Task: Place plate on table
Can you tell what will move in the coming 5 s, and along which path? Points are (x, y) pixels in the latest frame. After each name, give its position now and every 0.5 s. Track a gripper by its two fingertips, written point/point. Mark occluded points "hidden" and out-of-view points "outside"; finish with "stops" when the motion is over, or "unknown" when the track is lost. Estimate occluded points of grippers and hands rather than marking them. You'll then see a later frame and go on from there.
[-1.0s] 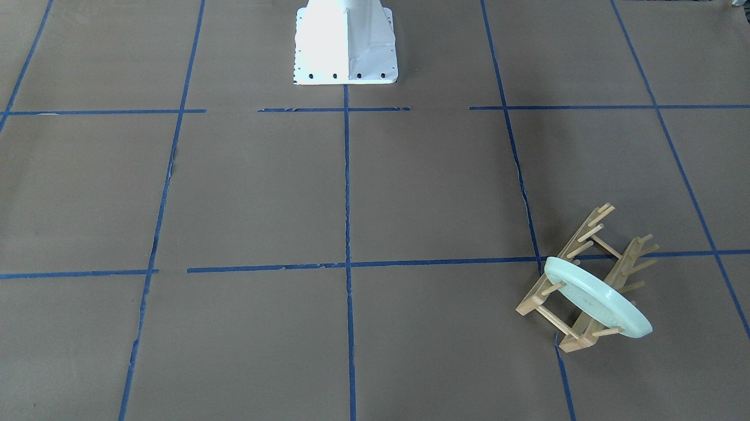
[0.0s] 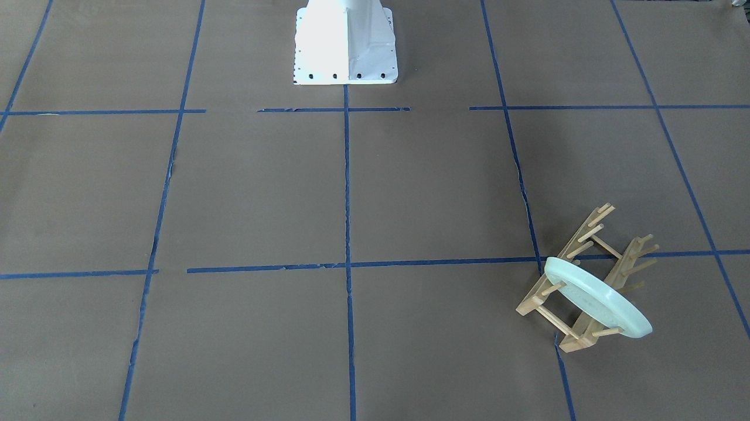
light blue plate: (598, 298) (598, 298) (598, 298) (600, 298) (609, 296) (618, 294) (603, 281) (522, 240) (478, 210) (454, 186) (446, 179)
robot's left gripper: outside outside (712, 252)/(687, 254) (635, 288)/(632, 308) (626, 303)/(626, 321) (623, 312)/(623, 313) (646, 291)/(647, 292) (565, 248)/(565, 249) (436, 209)/(435, 209) (420, 193)/(419, 193) (414, 189)/(412, 190)

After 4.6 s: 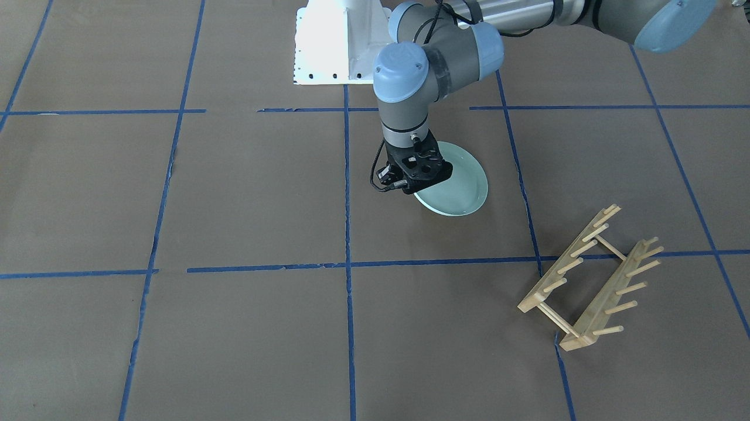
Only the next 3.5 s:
robot's left gripper: (416, 192)/(415, 192) (422, 184)/(407, 190) (504, 197)/(455, 202) outside/(716, 222) outside outside outside outside

